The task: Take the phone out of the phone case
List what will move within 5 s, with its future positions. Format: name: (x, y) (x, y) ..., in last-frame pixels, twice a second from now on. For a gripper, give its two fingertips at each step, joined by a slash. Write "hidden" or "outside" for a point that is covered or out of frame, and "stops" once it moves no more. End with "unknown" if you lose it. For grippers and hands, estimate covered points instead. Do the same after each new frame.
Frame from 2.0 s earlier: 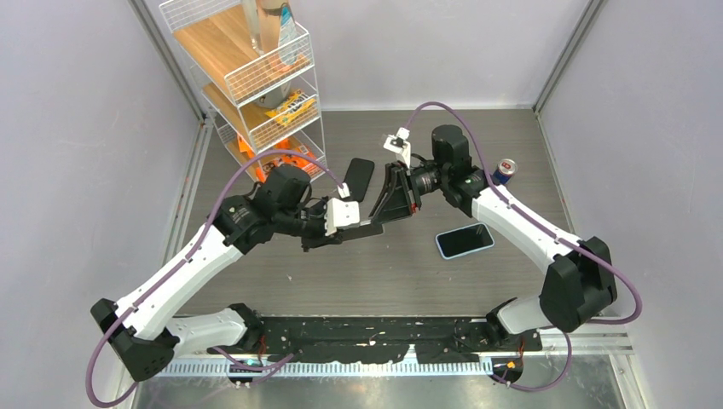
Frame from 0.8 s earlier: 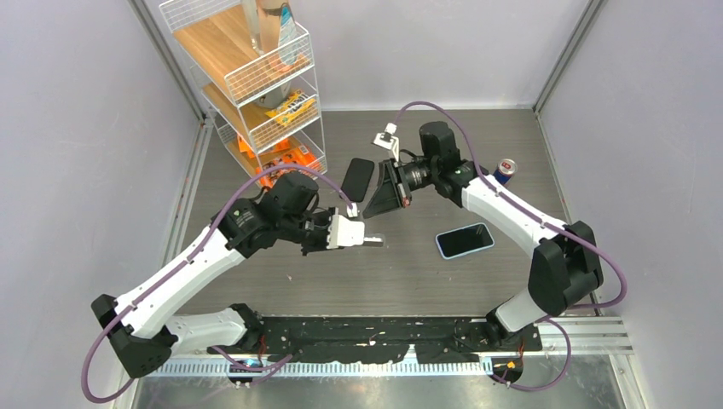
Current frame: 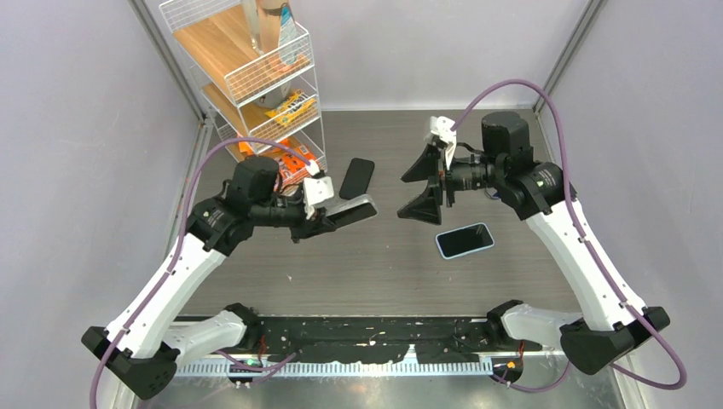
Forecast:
black phone: (348, 214) (354, 212) (357, 211) (358, 221) (361, 242) (363, 250) (363, 253) (364, 254) (365, 256) (365, 257) (364, 265)
clear phone case: (348, 212) (354, 211) (357, 210) (358, 220) (361, 240) (363, 248) (363, 251) (364, 253) (365, 255) (365, 256) (364, 263)
robot's left gripper: (335, 222)/(337, 226) (349, 219)/(349, 223) (350, 221)/(350, 225) (351, 232)/(351, 236) (351, 252)/(350, 258) (353, 259)/(350, 265) (353, 262)/(350, 268) (353, 262)/(350, 269) (354, 261)/(350, 269) (354, 262)/(350, 270) (354, 271)/(350, 278)
robot's right gripper: (398, 213)/(401, 179) (386, 224)/(385, 195) (384, 217)/(383, 212) (386, 226)/(385, 222) (390, 251)/(387, 246) (392, 260)/(390, 255) stops

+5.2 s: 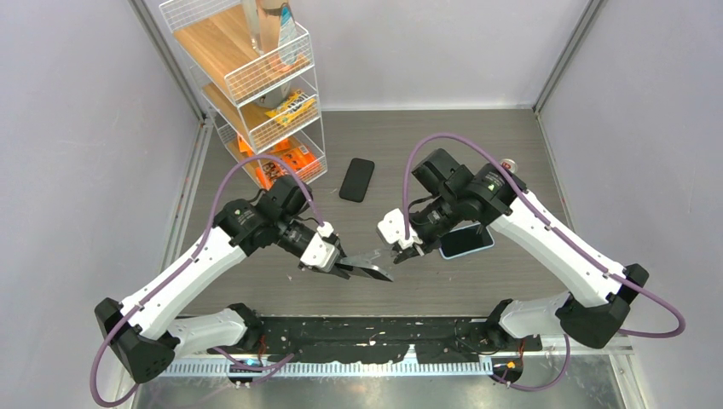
black phone: (364, 268) (358, 274) (353, 264) (352, 243) (356, 227) (356, 225) (356, 225) (355, 226) (354, 227) stops
clear phone case: (364, 266) (358, 274) (353, 263) (352, 242) (356, 226) (356, 224) (356, 224) (355, 225) (354, 226) stops
robot's left gripper: (354, 272)/(350, 279) (354, 267)/(350, 275) (341, 265)/(340, 269) (345, 237)/(344, 241) (348, 227)/(348, 231) (349, 225)/(349, 229) (349, 225)/(349, 229) (349, 227)/(349, 230) (349, 228)/(349, 232) (349, 231)/(349, 234) (348, 234)/(348, 238)
robot's right gripper: (395, 258)/(392, 253) (396, 254)/(393, 247) (403, 230)/(399, 206) (396, 238)/(392, 216) (394, 239)/(390, 218) (393, 238)/(389, 217) (393, 237)/(389, 217) (390, 236)/(387, 217) stops

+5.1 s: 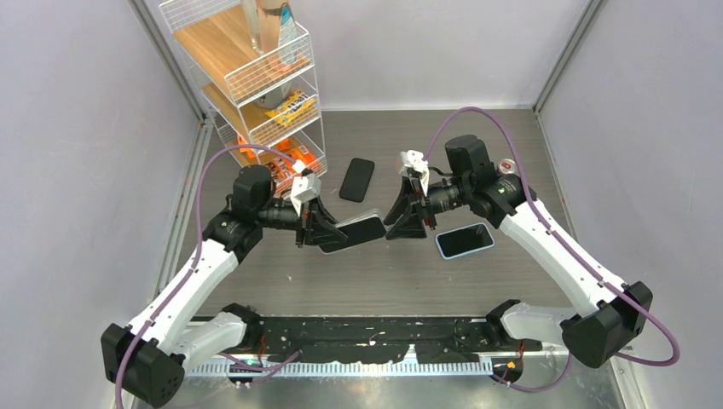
black phone: (352, 233) (355, 232) (358, 227) (359, 228) (358, 235) (360, 236) (361, 236) (362, 237) (363, 240) (366, 237) (371, 232)
clear phone case: (351, 230) (354, 229) (357, 225) (358, 225) (357, 232) (359, 233) (360, 234) (361, 235) (361, 237) (353, 239) (321, 238)
robot's left gripper: (348, 235)/(348, 238) (351, 233)/(350, 236) (355, 227)/(355, 230) (356, 221)/(356, 224) (354, 199)/(357, 225) (363, 192)/(369, 212) (369, 199)/(375, 219) (372, 200)/(377, 216) (376, 206)/(380, 222) (377, 222)/(377, 223) (329, 214)/(330, 215)

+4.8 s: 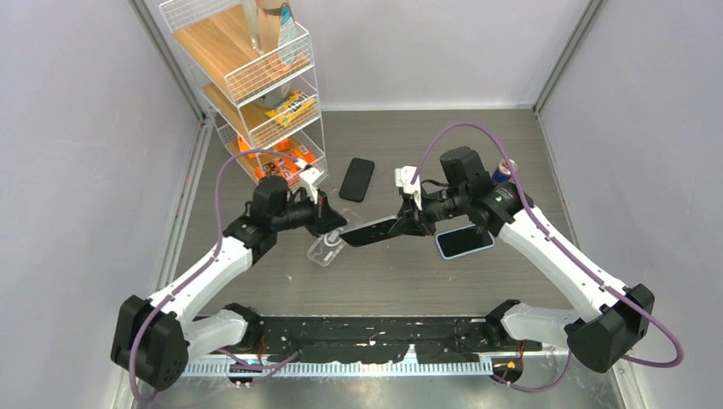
black phone: (371, 232) (372, 233) (373, 232) (373, 232) (373, 232) (374, 232) (346, 242) (317, 261) (301, 273) (301, 276) (301, 280)
clear phone case: (334, 237) (290, 239) (268, 256) stops
robot's left gripper: (344, 218)/(345, 219) (290, 217)/(292, 217) (269, 235)/(270, 235) (266, 234)/(268, 234) (255, 240)/(268, 237) (240, 230)/(266, 225) (250, 217)/(275, 226) (249, 229)/(274, 249) (250, 236)/(275, 256) stops
robot's right gripper: (390, 231)/(390, 228) (392, 233)/(392, 231) (392, 231)/(392, 229) (392, 232)/(392, 229) (393, 232)/(393, 229) (393, 232)/(393, 230) (364, 240)/(363, 238) (322, 251)/(321, 250) (311, 262)/(310, 261) (312, 262)/(312, 254) (311, 256)/(313, 247)

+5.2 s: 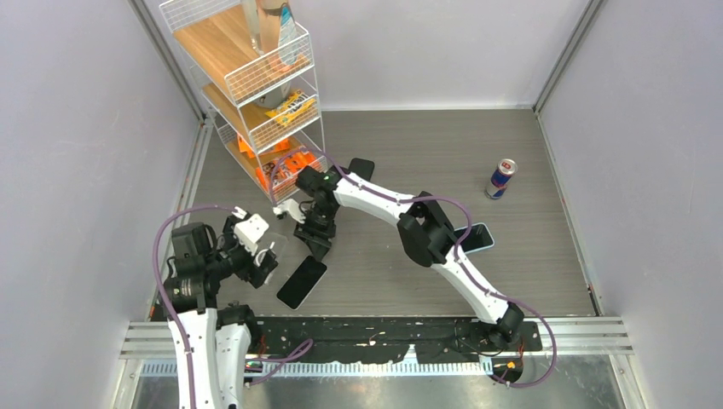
robot's left gripper: (254, 239)/(277, 261) (257, 237)/(278, 263) (243, 224)/(270, 246) (236, 225)/(265, 247) (233, 225)/(262, 247) (237, 232)/(264, 256) (253, 241)/(272, 268) (238, 235)/(258, 259) (202, 240)/(227, 258) stops
robot's right gripper: (318, 261)/(319, 250) (339, 265)/(339, 245) (332, 299)/(327, 279) (327, 299)/(323, 281) (324, 295)/(321, 276) (331, 287)/(330, 268) (352, 256)/(355, 236) (325, 252)/(328, 230) (290, 264)/(298, 241) (281, 280)/(291, 256) (283, 280)/(293, 256)

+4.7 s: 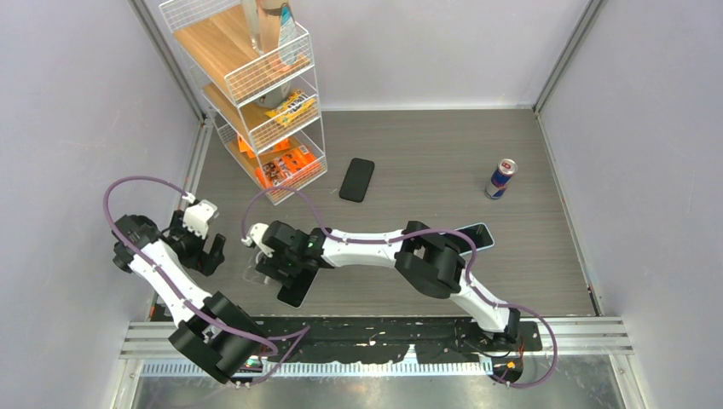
black phone: (298, 279) (316, 282) (361, 273) (397, 266) stops
robot's left gripper: (197, 241)/(223, 257) (199, 241)/(225, 257) (202, 240)/(228, 256) (206, 237)/(232, 255) (223, 234)/(251, 257) (249, 229)/(275, 254) (271, 230)/(294, 253) (278, 228)/(300, 252) (278, 228)/(299, 253) (279, 229)/(300, 253) (284, 221)/(305, 246)
robot's right gripper: (280, 279)/(291, 255) (300, 282)/(306, 259) (346, 271)/(351, 249) (386, 258)/(390, 234) (402, 222)/(417, 193) (424, 214)/(441, 189) (466, 246)/(469, 216) (476, 251)/(472, 222) (476, 252)/(471, 224) (476, 253)/(469, 226) (468, 246)/(464, 224)

